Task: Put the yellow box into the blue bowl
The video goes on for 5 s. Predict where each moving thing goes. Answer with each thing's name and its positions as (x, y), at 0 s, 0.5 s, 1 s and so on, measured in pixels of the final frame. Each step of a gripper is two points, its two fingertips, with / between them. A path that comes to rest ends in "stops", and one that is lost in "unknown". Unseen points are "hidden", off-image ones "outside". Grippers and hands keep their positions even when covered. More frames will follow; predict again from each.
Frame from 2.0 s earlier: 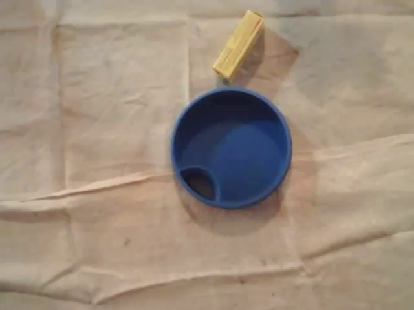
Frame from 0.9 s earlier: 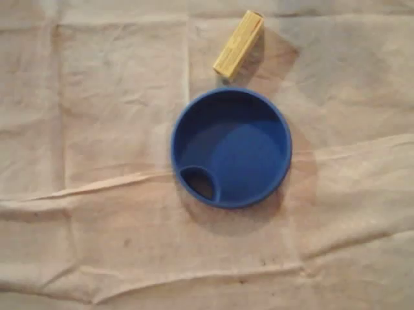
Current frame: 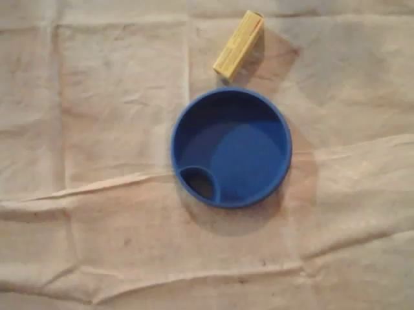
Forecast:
black robot gripper: outside outside outside (242, 1)/(273, 4) (231, 0)/(277, 14) (232, 3)/(276, 24) (234, 11)/(272, 34) (236, 16)/(272, 37) (237, 20)/(270, 42) (238, 22)/(261, 39) (239, 23)/(255, 37)

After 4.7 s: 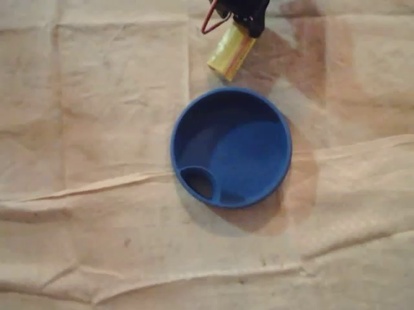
yellow box: (235, 47) (235, 46) (236, 46) (236, 45) (236, 41) (238, 37) (236, 37) (228, 37) (229, 61) (222, 117) (218, 140)
black robot gripper: (239, 23)/(255, 36) (240, 24)/(255, 37) (240, 25)/(256, 39) (241, 26)/(256, 40) (241, 22)/(255, 34) (244, 17)/(260, 28) (243, 15)/(261, 26) (234, 17)/(250, 27) (245, 42)/(261, 55) (245, 95)/(261, 110) (243, 116)/(257, 133)

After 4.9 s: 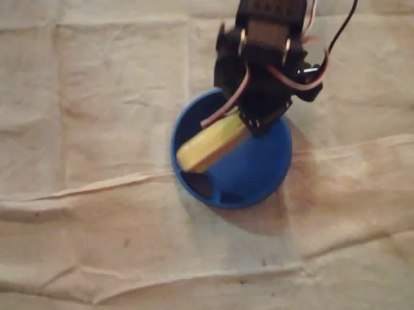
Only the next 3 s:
yellow box: (217, 141) (222, 136) (226, 132) stops
black robot gripper: (243, 118)/(258, 135) (241, 108)/(253, 125) (240, 101)/(250, 117) outside outside outside outside

